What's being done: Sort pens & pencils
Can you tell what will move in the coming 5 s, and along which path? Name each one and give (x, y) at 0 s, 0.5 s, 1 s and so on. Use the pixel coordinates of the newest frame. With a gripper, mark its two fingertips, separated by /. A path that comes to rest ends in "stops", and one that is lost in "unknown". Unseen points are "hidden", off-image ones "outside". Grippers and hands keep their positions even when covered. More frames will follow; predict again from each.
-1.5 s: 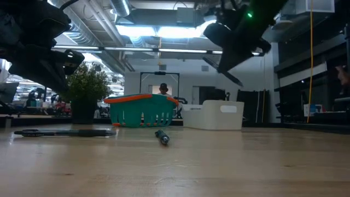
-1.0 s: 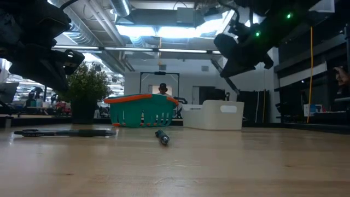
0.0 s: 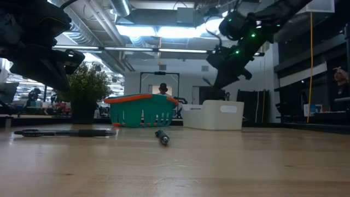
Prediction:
robot's left gripper: (68, 90)/(66, 90) (69, 89)/(67, 89) (69, 89)/(67, 89) (74, 84)/(73, 84) (71, 86)/(70, 86) (84, 95)/(79, 94) (75, 122)/(65, 121) (70, 145)/(62, 146) (62, 146)/(55, 148) (59, 147)/(51, 148) (55, 149)/(53, 149)
robot's right gripper: (215, 88)/(216, 88) (215, 103)/(216, 103) (211, 113)/(214, 114) (206, 99)/(213, 101) (202, 88)/(208, 88) (201, 69)/(206, 70) (201, 69)/(206, 69) (200, 65)/(204, 66) (199, 61)/(203, 62) stops

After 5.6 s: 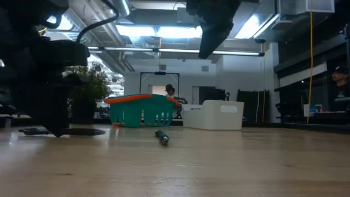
black pen: (62, 132) (91, 89) (130, 61) (144, 40) (151, 41) (151, 41) (151, 41) (151, 42) (150, 42) (148, 80) (151, 120)
robot's left gripper: (62, 136)/(61, 137) (94, 93)/(93, 94) (131, 63)/(131, 63) (146, 41)/(145, 40) (154, 40)/(153, 40) (153, 39)/(153, 39) (154, 40)/(153, 40) (154, 42)/(154, 42) (154, 41)/(153, 40) (153, 30)/(152, 28) (153, 34)/(151, 32)
robot's right gripper: (201, 58)/(204, 59) (208, 71)/(209, 74) (216, 56)/(216, 62) (214, 44)/(214, 54) (177, 35)/(179, 42) (158, 26)/(159, 35) (158, 21)/(159, 30) (159, 23)/(159, 25) stops

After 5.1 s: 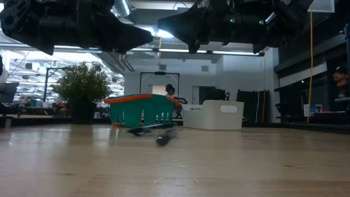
black pen: (151, 129) (138, 130) (138, 130) (138, 130) (138, 130) (138, 130) (141, 129) (141, 128) (149, 122) (156, 103) (163, 84)
black pen: (166, 137) (179, 138) stops
robot's left gripper: (153, 37)/(151, 34) (152, 35)/(150, 33) (133, 29)/(133, 29) (114, 34)/(114, 33) (114, 35)/(113, 35) (114, 36)/(113, 35) (114, 37)/(113, 37) (114, 38)/(113, 38) (113, 48)/(113, 47) stops
robot's right gripper: (159, 22)/(159, 24) (161, 62)/(162, 65) (169, 63)/(169, 67) (155, 96)/(155, 97) (150, 118)/(148, 117) (154, 120)/(151, 120) (156, 138)/(153, 136) (158, 138)/(158, 138) (157, 116)/(156, 116) (160, 82)/(160, 82) (170, 77)/(170, 77)

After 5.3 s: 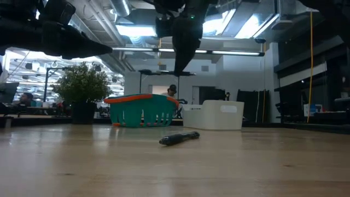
black pen: (167, 73) (184, 71) (199, 72) (213, 77) (213, 81) (210, 92) hidden hidden hidden hidden hidden
robot's right gripper: (175, 74)/(175, 74) (190, 70)/(191, 71) (207, 78)/(208, 78) (216, 82)/(217, 82) (217, 84)/(218, 85) (217, 94)/(217, 94) (214, 105)/(215, 105) (215, 112)/(215, 112) (213, 111)/(216, 112) (207, 108)/(210, 110) (189, 83)/(193, 87)

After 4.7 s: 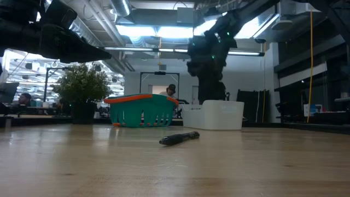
black pen: (179, 138) (179, 138) (179, 138) (179, 138) (179, 138) (179, 138) (181, 137) (183, 137) (181, 132) (172, 111) (164, 89)
robot's right gripper: (200, 99)/(204, 103) (186, 80)/(187, 84) (180, 74)/(178, 76) (200, 129)/(191, 126) (182, 119)/(174, 115) (183, 136)/(174, 132) (196, 144)/(185, 141) (190, 142)/(189, 142) (180, 136)/(179, 136) (163, 102)/(163, 102) (167, 91)/(167, 92)

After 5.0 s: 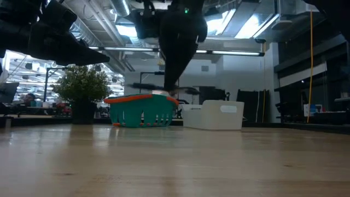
black pen: (164, 89) (166, 51) (174, 60) (184, 68) (193, 75) (204, 85) (210, 92) hidden hidden hidden hidden
robot's left gripper: (109, 59)/(106, 58) (109, 60)/(106, 59) (107, 66)/(104, 66) (107, 67)/(104, 67) (106, 71)/(103, 71) (106, 71)/(102, 71) (106, 71)/(102, 72) (106, 71)/(102, 72) (106, 70)/(103, 70) (104, 35)/(98, 33) (82, 22)/(74, 18)
robot's right gripper: (167, 91)/(167, 92) (168, 54)/(168, 54) (176, 62)/(176, 62) (179, 68)/(180, 68) (193, 75)/(194, 75) (203, 78)/(204, 78) (206, 99)/(206, 99) (210, 113)/(211, 113) (208, 114)/(212, 113) (221, 114)/(226, 114) (222, 114)/(227, 113)

